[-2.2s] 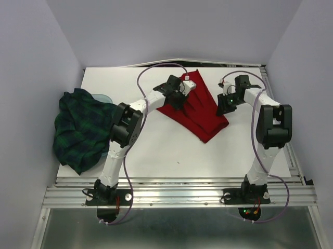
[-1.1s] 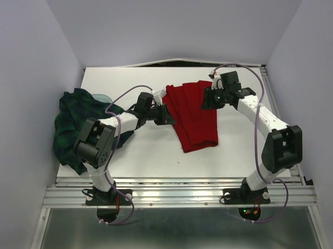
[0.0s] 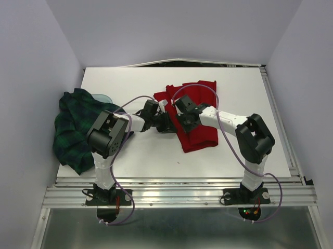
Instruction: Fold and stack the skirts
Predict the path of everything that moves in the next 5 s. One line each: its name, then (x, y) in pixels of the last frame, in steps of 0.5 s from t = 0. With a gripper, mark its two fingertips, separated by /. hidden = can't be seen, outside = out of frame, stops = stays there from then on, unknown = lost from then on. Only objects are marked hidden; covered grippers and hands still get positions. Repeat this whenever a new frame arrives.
robot's left gripper: (176, 131)/(177, 131) (181, 132)/(182, 131) (180, 134)/(181, 134) (180, 134)/(181, 134) (180, 134)/(181, 134) (178, 134)/(181, 133) (177, 133)/(178, 133) (181, 142)/(181, 142) stops
robot's right gripper: (187, 130)/(189, 128) (188, 129)/(188, 129) (185, 129)/(185, 129) (179, 129)/(179, 129) (180, 130)/(180, 130) (182, 133)/(182, 133) (181, 133)/(181, 133) (183, 125)/(188, 125) (179, 137)/(183, 136) (182, 140)/(186, 138) (181, 137)/(181, 137)

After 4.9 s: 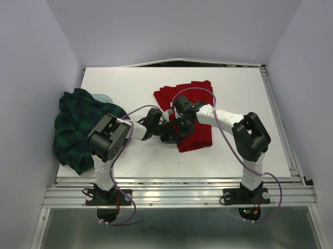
robot's left gripper: (181, 142)/(181, 142) (182, 142)/(182, 142) (180, 142)/(180, 142) (176, 140)/(178, 140) (176, 142)/(176, 142) (175, 145)/(175, 145) (176, 145)/(176, 145) (174, 145)/(175, 144) (175, 134)/(176, 134) (168, 126)/(168, 126) (167, 131)/(167, 131)
robot's right gripper: (182, 138)/(182, 138) (179, 137)/(179, 137) (180, 141)/(180, 141) (177, 138)/(177, 138) (177, 137)/(177, 137) (176, 134)/(176, 134) (172, 132)/(172, 132) (171, 133)/(171, 133) (172, 134)/(172, 134) stops

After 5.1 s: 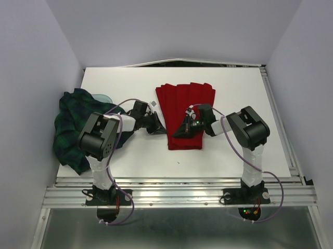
robot's left gripper: (167, 132)/(167, 132) (170, 128)/(170, 128) (168, 132)/(168, 132) (169, 132)/(169, 132) (167, 132)/(167, 132) (171, 128)/(171, 128) (174, 139)/(174, 139) (170, 144)/(170, 144) stops
robot's right gripper: (172, 136)/(172, 136) (172, 136)/(172, 136) (172, 136)/(172, 136) (169, 134)/(169, 134) (168, 136)/(168, 136) (167, 135)/(167, 135) (167, 135)/(167, 135) (167, 126)/(171, 132) (180, 143)/(181, 145) (181, 143)/(182, 144) (181, 119)/(182, 120)

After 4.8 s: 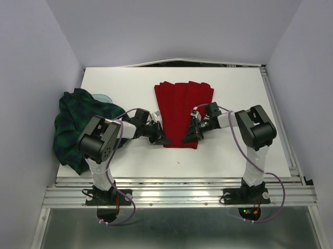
robot's left gripper: (170, 143)/(170, 143) (170, 143)/(170, 143) (170, 139)/(172, 138) (153, 84)/(167, 98) (154, 99)/(166, 111) (154, 104)/(167, 115) (153, 106)/(165, 115) (150, 110)/(161, 121) (153, 128)/(158, 144) (167, 130)/(170, 147) (177, 130)/(178, 147)
robot's right gripper: (182, 140)/(183, 141) (181, 101)/(182, 101) (180, 102)/(181, 103) (180, 92)/(184, 93) (200, 132)/(203, 125) (201, 153)/(201, 143) (196, 151)/(195, 142) (192, 144)/(192, 144) (187, 136)/(187, 136) (188, 136)/(188, 136) (190, 134)/(190, 134)

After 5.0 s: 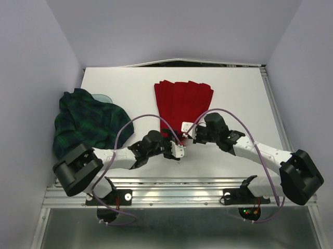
red pleated skirt: (182, 108) (182, 108) (183, 108) (184, 114) (183, 129) (184, 147) (186, 154) (185, 153) (185, 151) (184, 148) (184, 146)
robot's left gripper: (177, 130)/(178, 147) (179, 130)/(180, 145) (180, 135)/(180, 135) (183, 147)/(183, 147) (187, 161)/(187, 161) (195, 165)/(195, 165) (189, 141)/(189, 141) (185, 136)/(185, 136) (182, 137)/(182, 137) (183, 134)/(183, 135) (183, 126)/(184, 133)
robot's right gripper: (190, 134)/(190, 134) (191, 132)/(191, 132) (192, 130)/(192, 130) (195, 98)/(208, 86) (187, 102)/(195, 98) (184, 125)/(186, 124) (186, 138)/(186, 137) (185, 139)/(186, 138) (186, 138)/(186, 138) (186, 132)/(188, 130) (202, 104)/(210, 101)

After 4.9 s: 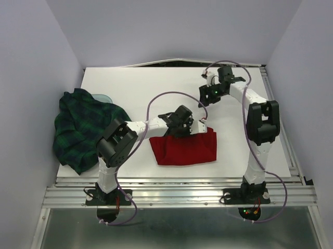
red pleated skirt: (184, 146) (184, 146) (184, 146) (186, 141) (191, 129) (193, 125) (202, 117) (220, 102) (233, 90) stops
robot's left gripper: (183, 128)/(184, 134) (181, 94)/(187, 110) (172, 128)/(177, 132) (174, 139)/(178, 138) (169, 100)/(182, 104) (131, 79)/(149, 84) (125, 97)/(143, 102) (130, 100)/(146, 104) (131, 99)/(146, 104) (125, 87)/(142, 91) (105, 86)/(123, 89)
robot's right gripper: (199, 107)/(206, 104) (207, 86)/(216, 82) (187, 130)/(191, 131) (188, 132)/(192, 136) (196, 108)/(205, 108) (186, 118)/(201, 112) (188, 126)/(203, 121) (226, 107)/(241, 105) (230, 93)/(244, 89) (232, 86)/(247, 83) (235, 83)/(252, 79)

